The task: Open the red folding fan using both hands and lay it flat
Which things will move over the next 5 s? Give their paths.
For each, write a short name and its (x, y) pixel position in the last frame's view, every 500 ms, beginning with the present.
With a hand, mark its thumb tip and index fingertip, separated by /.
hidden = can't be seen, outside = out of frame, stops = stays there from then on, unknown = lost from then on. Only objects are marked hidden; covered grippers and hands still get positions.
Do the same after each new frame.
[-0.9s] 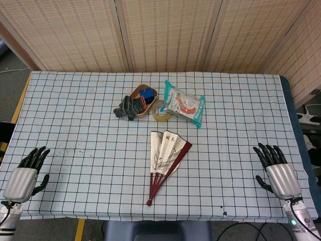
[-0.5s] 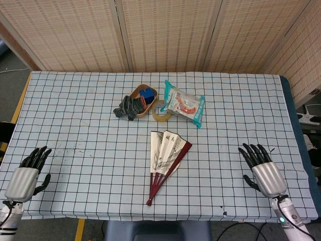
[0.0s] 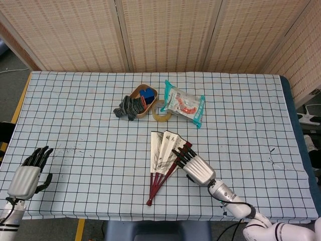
red folding fan: (166, 160) (166, 160) (166, 160) (165, 161) (156, 157) (129, 156) (121, 153) (115, 152) (112, 154) (118, 151) (123, 149)
left robot hand: (51, 174)/(53, 149) (50, 174)/(52, 149) (50, 174)/(52, 149) (51, 174)/(53, 149) (60, 172)/(62, 170) (86, 172)/(87, 150) (98, 171)/(96, 152) (110, 166)/(105, 150) (110, 160)/(111, 152) (106, 157)/(106, 151) (98, 160)/(99, 150)
right robot hand: (186, 175)/(174, 162) (174, 169)/(167, 159) (171, 168)/(166, 159) (169, 167)/(165, 160) (162, 163)/(160, 156) (139, 158)/(138, 152) (131, 154)/(131, 149) (124, 152)/(125, 147) (124, 151)/(125, 146) (133, 145)/(134, 141) (149, 143)/(150, 139)

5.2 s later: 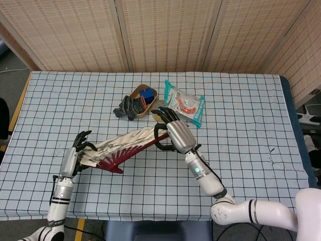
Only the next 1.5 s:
red folding fan: (125, 149) (135, 149) (142, 153) (151, 160)
left robot hand: (94, 162)/(97, 150) (91, 163)/(93, 152) (86, 169)/(88, 153) (86, 176)/(90, 152)
right robot hand: (156, 143)/(156, 139) (169, 148)/(169, 145) (177, 161)/(178, 157) (190, 177)/(180, 161)

